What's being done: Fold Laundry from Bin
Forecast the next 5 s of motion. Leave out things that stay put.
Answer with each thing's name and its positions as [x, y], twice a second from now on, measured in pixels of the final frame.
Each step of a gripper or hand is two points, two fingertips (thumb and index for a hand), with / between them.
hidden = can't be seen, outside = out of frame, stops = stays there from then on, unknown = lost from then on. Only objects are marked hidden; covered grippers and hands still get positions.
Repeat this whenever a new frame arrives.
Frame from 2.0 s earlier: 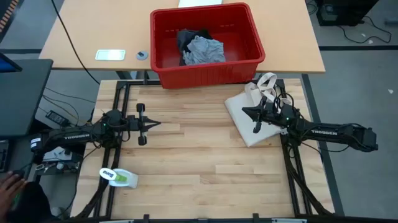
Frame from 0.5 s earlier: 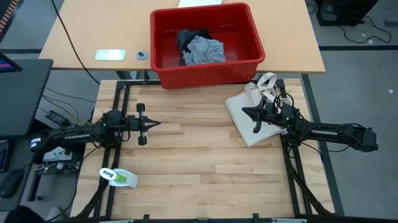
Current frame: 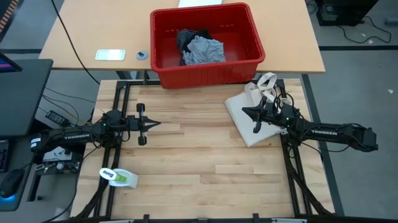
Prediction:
human hand: outside outside outside outside outside outside outside outside [179, 204]/[171, 192] [192, 200]/[183, 189] [188, 199]/[181, 187]
robot's left gripper: [161, 124]/[161, 124] [161, 124]/[161, 124] [161, 124]/[161, 124] [160, 122]/[160, 123] [160, 122]/[160, 123] [150, 104]/[150, 104] [177, 80]/[177, 81] [189, 61]/[190, 61] [194, 43]/[199, 47] [194, 42]/[202, 48] [194, 47]/[202, 55]
robot's right gripper: [242, 109]/[242, 108] [242, 109]/[242, 108] [242, 109]/[242, 108] [242, 109]/[242, 108] [242, 107]/[242, 107] [243, 108]/[243, 107] [238, 91]/[238, 91] [228, 78]/[229, 77] [224, 86]/[227, 80] [225, 92]/[227, 85] [224, 91]/[227, 85]

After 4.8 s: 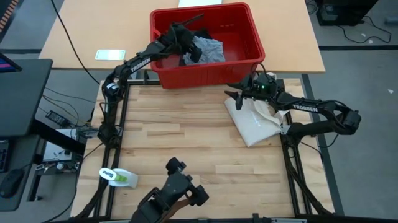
blue-gray t-shirt: [204, 51] [204, 51] [203, 45] [201, 33] [197, 30] [194, 54] [195, 79] [201, 98] [203, 118] [194, 139] [190, 141]
human hand: [190, 200]/[182, 188] [184, 196]/[180, 185] [176, 194]/[175, 182] [169, 196]/[167, 178] [169, 196]/[167, 175] outside outside outside outside outside outside
robot's left gripper: [192, 43]/[200, 51] [200, 46]/[202, 48] [196, 34]/[197, 35] [194, 18]/[194, 18] outside [190, 6]/[190, 7] [190, 49]/[189, 50] [209, 73]/[209, 74] [194, 118]/[194, 120] [190, 149]/[189, 156] [181, 147]/[180, 157]
robot's right gripper: [224, 92]/[227, 86] [224, 91]/[227, 85] [224, 90]/[227, 84] [224, 89]/[228, 82] [227, 89]/[229, 82] [227, 90]/[230, 82] [230, 102]/[230, 93] [232, 115]/[231, 107] [230, 126]/[230, 117] [229, 135]/[228, 126] [219, 135]/[219, 126]

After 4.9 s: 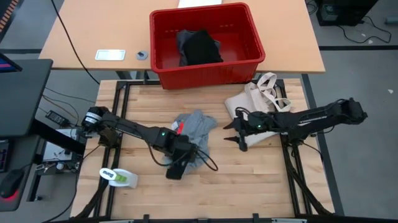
blue-gray t-shirt: [190, 141] [189, 142] [188, 142] [187, 144] [198, 150] [214, 157] [215, 157] [216, 159] [201, 144] [176, 119] [182, 124]
robot's left gripper: [184, 156]/[182, 167] [175, 138]/[174, 146] [176, 129]/[177, 137] [179, 119]/[181, 127] [171, 116]/[173, 125] [180, 126]/[182, 134] [197, 134]/[198, 141] [204, 146]/[204, 151] [196, 137]/[196, 137] [175, 97]/[175, 98] [179, 134]/[179, 134]
robot's right gripper: [223, 139]/[222, 129] [207, 145]/[206, 135] [191, 146]/[190, 137] [187, 136]/[187, 135] [224, 141]/[224, 141] [254, 165]/[256, 158] [241, 147]/[244, 140] [239, 146]/[242, 140] [238, 145]/[240, 139] [229, 142]/[231, 136] [226, 137]/[228, 130]

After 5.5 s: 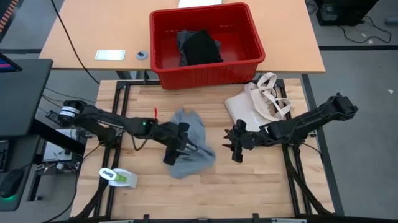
blue-gray t-shirt: [188, 145] [188, 145] [188, 145] [188, 145] [188, 149] [185, 147] [188, 132] [185, 140] [187, 138] [189, 136] [188, 142]
robot's left gripper: [193, 146]/[189, 156] [179, 142]/[176, 154] [177, 145]/[176, 156] [184, 148]/[184, 155] [184, 144]/[184, 145] [182, 128]/[182, 129] [183, 102]/[183, 103] [180, 99]/[180, 100] [179, 103]/[180, 104] [176, 113]/[176, 114] [178, 124]/[178, 125]
robot's right gripper: [222, 146]/[224, 139] [206, 156]/[207, 149] [209, 151]/[210, 144] [213, 149]/[214, 142] [211, 145]/[211, 137] [199, 150]/[195, 135] [201, 137]/[202, 121] [207, 140]/[207, 125] [198, 151]/[196, 136] [207, 133]/[209, 118] [201, 142]/[199, 128]

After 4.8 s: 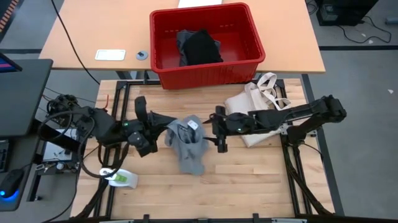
blue-gray t-shirt: [188, 142] [187, 142] [191, 140] [197, 136] [205, 138] [208, 139] [208, 139] [207, 140] [198, 153] [195, 163] [199, 159]
robot's left gripper: [178, 122]/[178, 123] [178, 124]/[179, 125] [175, 122]/[175, 123] [171, 126]/[171, 127] [188, 134]/[187, 138] [177, 142]/[177, 153] [176, 146]/[176, 153] [173, 156]/[173, 156] [163, 179]/[162, 179] [162, 167]/[162, 167] [167, 157]/[166, 161]
robot's right gripper: [203, 138]/[202, 124] [199, 150]/[195, 139] [212, 138]/[212, 137] [236, 121]/[236, 121] [249, 133]/[249, 133] [253, 130]/[253, 130] [251, 129]/[252, 129] [253, 137]/[253, 137] [256, 152]/[256, 151] [259, 164]/[259, 164] [261, 160]/[261, 159]

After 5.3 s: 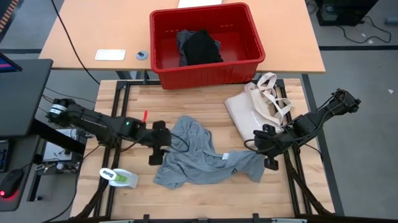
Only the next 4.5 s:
blue-gray t-shirt: [201, 157] [201, 156] [201, 155] [201, 155] [201, 155] [201, 155] [201, 150] [197, 131] [185, 109] [179, 89]
robot's left gripper: [170, 143]/[170, 152] [173, 148]/[173, 155] [172, 147]/[172, 147] [170, 146]/[171, 151] [171, 140]/[172, 149] [173, 148]/[173, 148] [164, 134]/[164, 134] [141, 102]/[141, 102] [101, 67]/[101, 68] [83, 29]/[84, 29]
robot's right gripper: [256, 153]/[256, 153] [254, 148]/[254, 148] [253, 148]/[253, 147] [252, 147]/[252, 147] [252, 147]/[252, 147] [251, 148]/[251, 147] [251, 147]/[251, 147] [255, 142]/[255, 142] [268, 128]/[268, 127] [280, 72]/[281, 72]

